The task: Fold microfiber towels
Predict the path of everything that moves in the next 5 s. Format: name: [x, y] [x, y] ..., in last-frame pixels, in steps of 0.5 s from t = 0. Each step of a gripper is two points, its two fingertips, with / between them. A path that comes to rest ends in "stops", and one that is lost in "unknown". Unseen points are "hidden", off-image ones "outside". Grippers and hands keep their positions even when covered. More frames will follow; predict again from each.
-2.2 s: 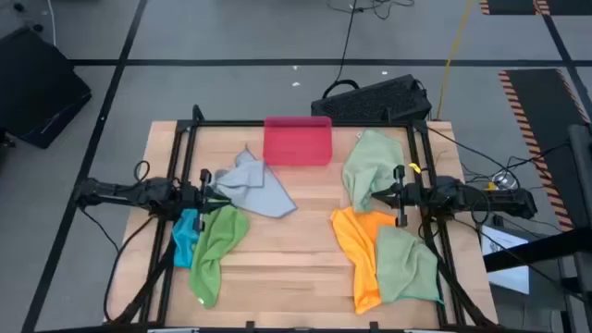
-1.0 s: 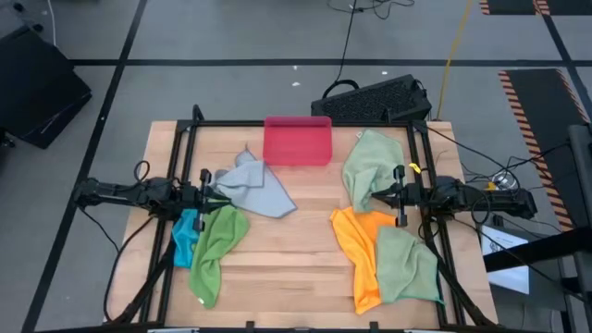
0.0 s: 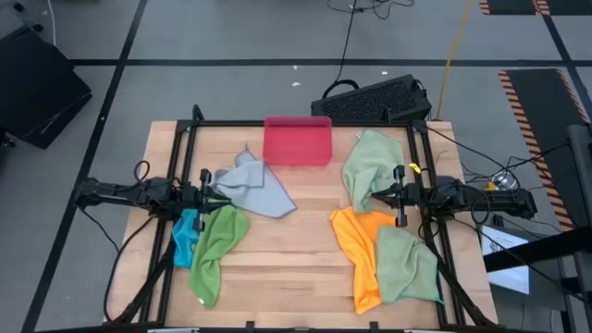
robot's left gripper: [232, 201]/[231, 204] [232, 201]/[231, 204] [231, 201]/[231, 204] [231, 201]/[231, 204] [231, 197]/[231, 200] [232, 197]/[232, 200] [230, 195]/[229, 198] [212, 181]/[211, 185] [226, 186]/[225, 189] [242, 208]/[241, 211] [256, 226]/[256, 229]
robot's right gripper: [370, 197]/[370, 197] [370, 197]/[370, 197] [371, 195]/[371, 195] [372, 189]/[372, 189] [378, 178]/[378, 178] [372, 172]/[372, 172] [363, 171]/[363, 171] [365, 171]/[365, 171] [358, 180]/[358, 180] [348, 203]/[348, 203] [359, 217]/[364, 210]

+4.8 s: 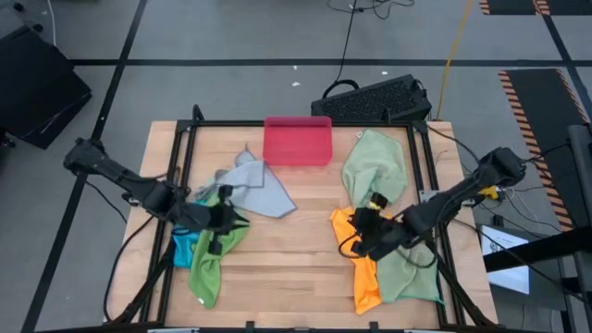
pale green microfiber towel: [373, 169] [373, 169] [373, 169] [370, 173] [352, 186] [345, 190] [340, 193] stops
robot's left gripper: [251, 222]/[250, 226] [264, 231]/[264, 234] [269, 228]/[269, 231] [277, 231]/[277, 234] [299, 238]/[299, 241] [318, 239]/[318, 249] [318, 214]/[330, 232] [307, 210]/[321, 226] [309, 218]/[319, 238] [311, 226]/[320, 245] [305, 207]/[314, 219]
robot's right gripper: [349, 219]/[351, 214] [360, 220]/[365, 211] [363, 214]/[367, 206] [349, 213]/[349, 213] [331, 216]/[331, 216] [326, 217]/[326, 217] [317, 219]/[317, 219] stops

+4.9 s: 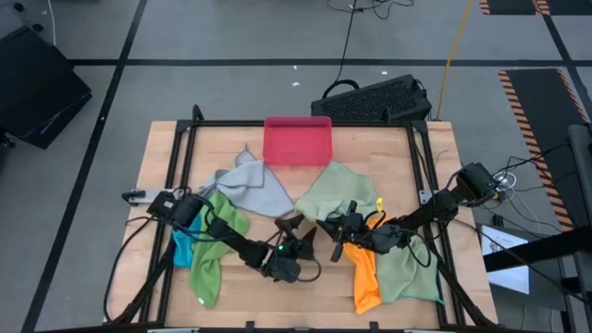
pale green microfiber towel: [337, 195] [337, 196] [337, 200] [337, 201] [336, 201] [330, 202] [322, 205] stops
robot's left gripper: [307, 211]/[316, 225] [298, 206]/[308, 217] [307, 219]/[314, 234] [316, 233]/[317, 238] [313, 241]/[313, 241] [287, 231]/[287, 231] [272, 225]/[272, 225] [272, 225]/[272, 226] [272, 226]/[272, 226] [272, 223]/[272, 224] [273, 220]/[273, 221]
robot's right gripper: [316, 219]/[316, 219] [316, 222]/[316, 222] [316, 222]/[316, 222] [316, 222]/[316, 222] [316, 222]/[316, 222] [315, 247]/[316, 241] [331, 244]/[333, 234] [329, 219]/[333, 211] [327, 208]/[328, 199] [328, 213]/[327, 209] [321, 219]/[321, 219]

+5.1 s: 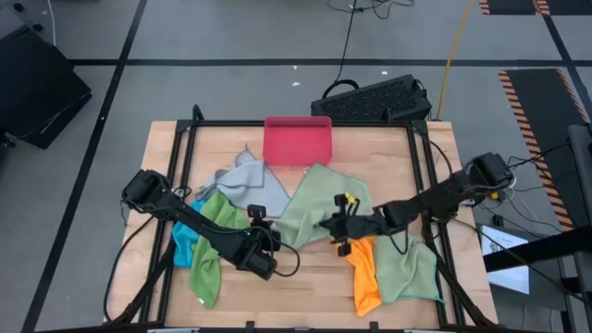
pale green microfiber towel: [322, 206] [319, 215] [312, 222] [306, 229] [306, 230] [306, 230] [305, 230] [305, 230] [305, 230] [304, 233] [301, 238]
robot's left gripper: [272, 220]/[272, 221] [267, 236]/[267, 237] [265, 251]/[265, 253] [260, 265]/[260, 267] [250, 265]/[250, 277] [245, 275]/[244, 286] [246, 279]/[244, 292] [253, 272]/[250, 287] [253, 267]/[251, 281] [255, 258]/[253, 269] [248, 275]/[248, 276]
robot's right gripper: [319, 225]/[319, 225] [327, 270]/[327, 270] [333, 283]/[333, 283] [335, 288]/[335, 287] [334, 285]/[334, 281] [337, 300]/[337, 291] [340, 301]/[341, 290] [340, 291]/[341, 279] [338, 287]/[340, 275] [339, 282]/[341, 271] [336, 293]/[336, 292]

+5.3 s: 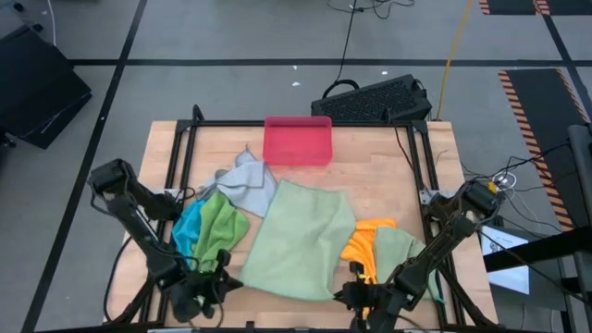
pale green microfiber towel: [300, 241] [297, 241] [299, 237] [302, 232] [302, 229] stops
robot's left gripper: [242, 285]/[242, 286] [235, 281]/[235, 281] [238, 272]/[238, 272] [252, 234]/[252, 235] [259, 214]/[259, 215] [262, 197]/[263, 198] [265, 185]/[266, 193] [258, 198]/[260, 207] [257, 188]/[262, 199] [259, 193]/[264, 201] [263, 197]/[265, 202]
robot's right gripper: [332, 298]/[332, 297] [338, 285]/[338, 285] [339, 283]/[340, 283] [346, 251]/[346, 251] [349, 233]/[349, 233] [351, 219]/[351, 219] [349, 218]/[353, 211] [341, 228]/[344, 220] [346, 217]/[349, 209] [351, 217]/[353, 209] [351, 218]/[354, 210]

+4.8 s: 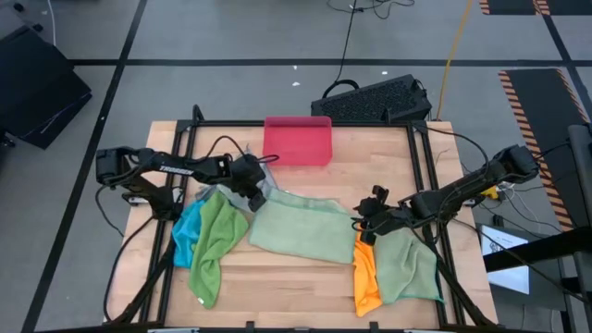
robot's left gripper: [262, 194]/[266, 200] [264, 206]/[264, 207] [264, 206]/[264, 206] [262, 203]/[262, 203] [261, 203]/[261, 203] [262, 203]/[262, 203] [262, 203]/[262, 203] [265, 202]/[265, 202] [265, 201]/[265, 201] [265, 201]/[265, 201] [262, 217]/[262, 217]
robot's right gripper: [351, 218]/[353, 210] [355, 223]/[358, 215] [351, 229]/[355, 221] [351, 231]/[352, 224] [351, 227]/[352, 221] [353, 226]/[355, 221] [352, 220]/[355, 214] [348, 218]/[349, 212] [350, 216]/[353, 210] [348, 220]/[348, 219] [353, 225]/[353, 224]

